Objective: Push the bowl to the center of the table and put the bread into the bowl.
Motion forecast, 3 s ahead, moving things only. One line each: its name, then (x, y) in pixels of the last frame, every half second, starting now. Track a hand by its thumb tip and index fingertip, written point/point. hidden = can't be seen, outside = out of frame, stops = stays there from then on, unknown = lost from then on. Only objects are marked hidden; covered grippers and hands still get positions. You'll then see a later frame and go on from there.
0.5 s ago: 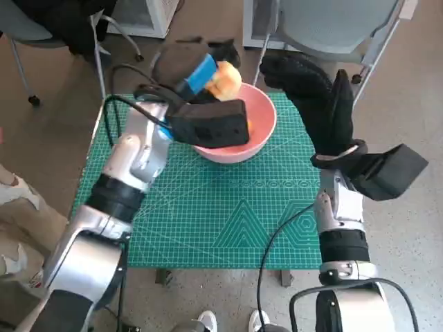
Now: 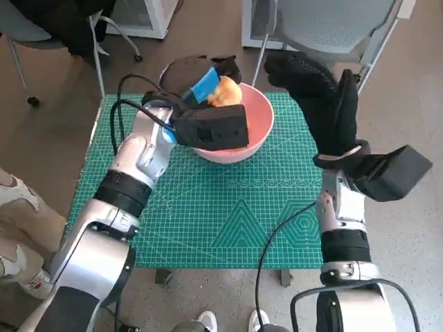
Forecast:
round golden bread bun: (224, 93) (233, 112) (242, 131) (233, 141) (227, 141) stops
hand on the left: (219, 110)/(238, 77) (223, 110)/(237, 63) (226, 111)/(237, 49) (221, 107)/(227, 35) (197, 91)/(181, 20) (178, 102)/(161, 27) (163, 121)/(150, 39)
hand on the right: (348, 71)/(267, 60) (347, 70)/(267, 60) (346, 70)/(267, 59) (344, 68)/(265, 58) (348, 61)/(261, 47) (348, 62)/(256, 44) (345, 67)/(251, 44)

